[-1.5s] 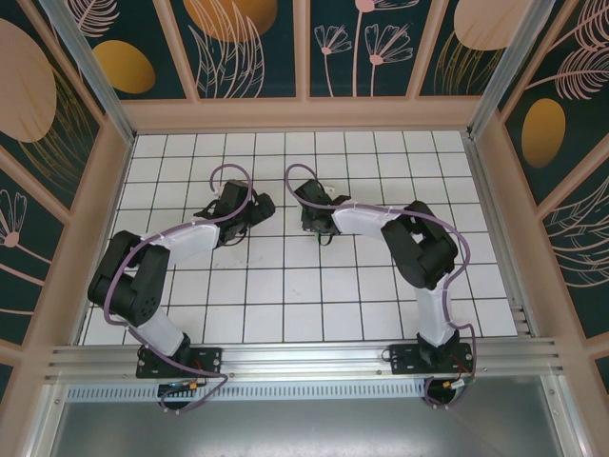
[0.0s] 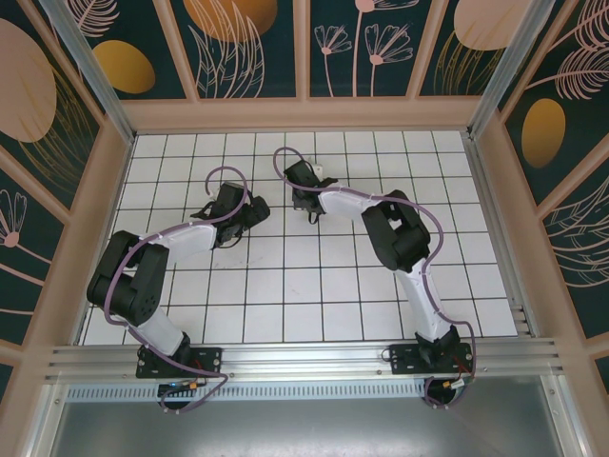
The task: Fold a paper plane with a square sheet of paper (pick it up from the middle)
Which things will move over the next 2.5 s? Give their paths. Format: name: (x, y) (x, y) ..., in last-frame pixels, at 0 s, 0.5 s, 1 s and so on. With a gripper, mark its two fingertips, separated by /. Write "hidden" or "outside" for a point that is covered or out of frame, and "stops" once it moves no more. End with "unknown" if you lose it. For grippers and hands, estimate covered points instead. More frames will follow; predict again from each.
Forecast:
robot's left gripper: (234, 224)/(260, 209) (230, 221)/(256, 206) (190, 194)/(221, 179) (140, 233)/(171, 215) (160, 217)/(194, 209) (159, 213)/(193, 205)
robot's right gripper: (308, 198)/(311, 198) (298, 186)/(314, 187) (366, 151)/(399, 164) (436, 202)/(465, 220) (422, 203)/(454, 214) (416, 205)/(448, 213)

